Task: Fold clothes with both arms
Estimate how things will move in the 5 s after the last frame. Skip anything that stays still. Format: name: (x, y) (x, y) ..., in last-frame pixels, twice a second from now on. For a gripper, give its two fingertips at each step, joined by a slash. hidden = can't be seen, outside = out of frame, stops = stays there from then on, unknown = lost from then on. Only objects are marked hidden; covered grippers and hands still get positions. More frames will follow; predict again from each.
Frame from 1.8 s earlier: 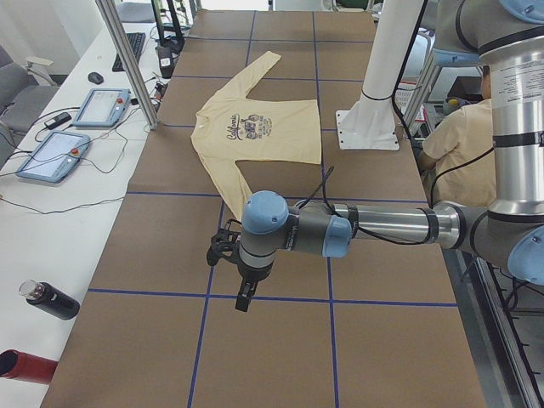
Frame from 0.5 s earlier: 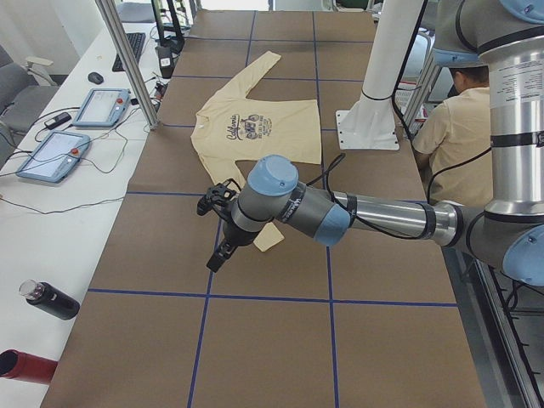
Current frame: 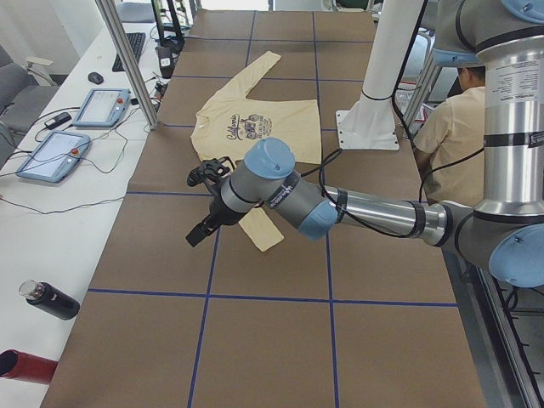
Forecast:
robot's right gripper: outside (257, 20)/(255, 14) (271, 44)/(270, 36) (275, 51)/(273, 43) (270, 56)/(268, 49) (269, 57)/(267, 50) (270, 56)/(268, 51) (269, 55)/(268, 54) (267, 53)/(267, 52) (256, 43)/(256, 43) (240, 54)/(240, 54)

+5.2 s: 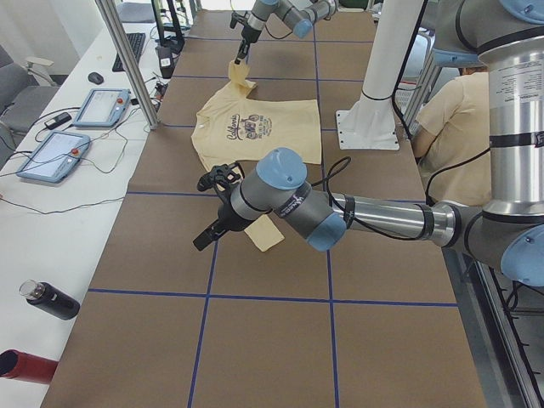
robot's left gripper: (198, 247)/(222, 228) (198, 247)/(223, 229) (198, 247)/(222, 229) (198, 247)/(222, 228) (198, 248)/(223, 229) (207, 238)/(232, 221) (228, 235)/(248, 216) (245, 235)/(259, 214) (253, 246)/(264, 225) (253, 251)/(261, 231) (252, 254)/(259, 236)
robot's right gripper: (236, 65)/(236, 64) (223, 99)/(223, 99) (221, 119)/(221, 119) (221, 130)/(223, 124) (218, 127)/(224, 113) (211, 99)/(216, 86) (227, 60)/(227, 49) (251, 28)/(246, 19) (267, 12)/(262, 4) stops

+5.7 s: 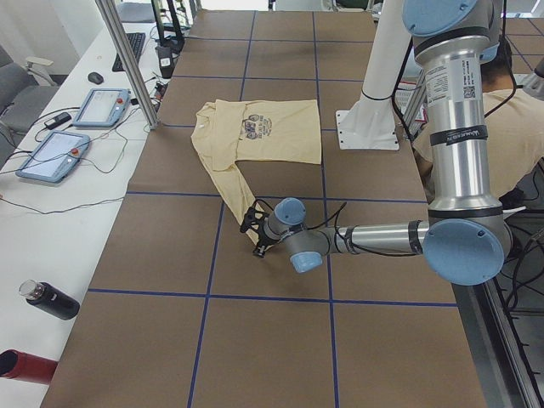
yellow long-sleeve shirt: (251, 145) (251, 145) (251, 145) (251, 145) (251, 143) (251, 141) (252, 137) (252, 133) stops
robot's left gripper: (256, 252)/(261, 240) (260, 251)/(264, 239) (261, 249)/(264, 243) (264, 242)/(264, 242) (263, 222)/(263, 222) (251, 164)/(251, 164) (246, 112)/(246, 112) (231, 82)/(231, 82) (226, 81)/(226, 81) (230, 88)/(230, 87) (235, 85)/(233, 77)

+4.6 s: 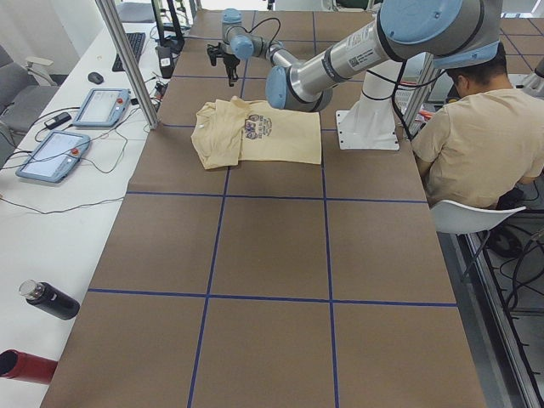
robot's left gripper: (231, 87)/(231, 86) (236, 84)/(233, 75) (241, 97)/(241, 83) (259, 125)/(263, 108) (279, 148)/(283, 131) (307, 159)/(309, 142) (316, 164)/(317, 153) (316, 165)/(317, 157) (317, 162)/(317, 159) (317, 158)/(317, 158) (317, 156)/(317, 156)
robot's right gripper: (268, 10)/(264, 2) (268, 10)/(264, 2) (265, 18)/(263, 12) (275, 42)/(274, 36) (296, 69)/(295, 61) (310, 83)/(310, 73) (312, 85)/(312, 75) (312, 86)/(312, 76) (312, 87)/(312, 77) (313, 90)/(312, 80) (312, 99)/(311, 90)

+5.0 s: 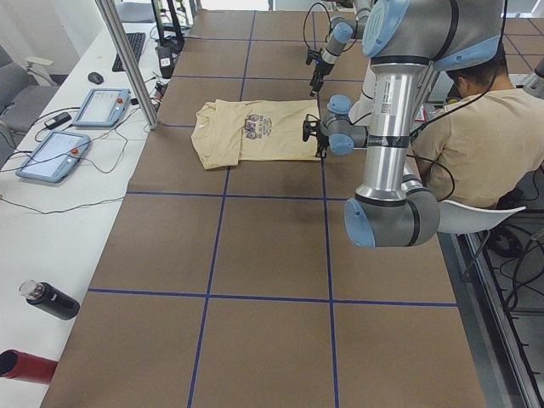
yellow long-sleeve shirt: (253, 131) (253, 131) (253, 131) (253, 131) (253, 131) (253, 131) (254, 130) (258, 128) (274, 128) (282, 129) (275, 133)
robot's left gripper: (317, 156)/(317, 156) (317, 156)/(317, 156) (317, 156)/(317, 156) (317, 156)/(317, 156) (318, 156)/(318, 156) (318, 156)/(318, 155) (318, 153)/(318, 153) (322, 138)/(322, 138) (343, 114)/(343, 114) (345, 116)/(345, 115) (309, 129)/(309, 128)
robot's right gripper: (312, 100)/(311, 90) (315, 103)/(315, 97) (316, 104)/(315, 99) (314, 104)/(314, 99) (314, 104)/(314, 100) (313, 105)/(313, 101) (311, 101)/(311, 100) (309, 93)/(309, 92) (327, 74)/(327, 74) (328, 72)/(328, 72) (292, 87)/(292, 86)

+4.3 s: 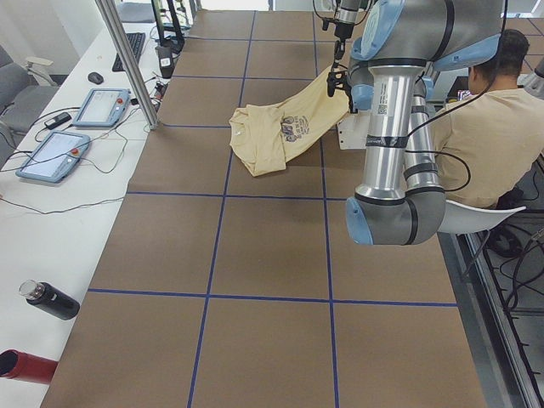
yellow long-sleeve shirt: (285, 127) (278, 132) (271, 136) (269, 136) stops
robot's left gripper: (350, 112)/(350, 111) (320, 126)/(320, 125) (286, 129)/(286, 129) (263, 131)/(263, 130) (252, 147)/(252, 146) (246, 157)/(246, 155) (252, 154)/(255, 141) (284, 159)/(285, 143) (296, 164)/(296, 149) (297, 164)/(297, 152) (299, 161)/(299, 156)
robot's right gripper: (334, 69)/(334, 68) (304, 86)/(304, 85) (270, 85)/(270, 85) (255, 84)/(255, 83) (250, 92)/(250, 91) (247, 96)/(248, 93) (246, 93)/(248, 82) stops

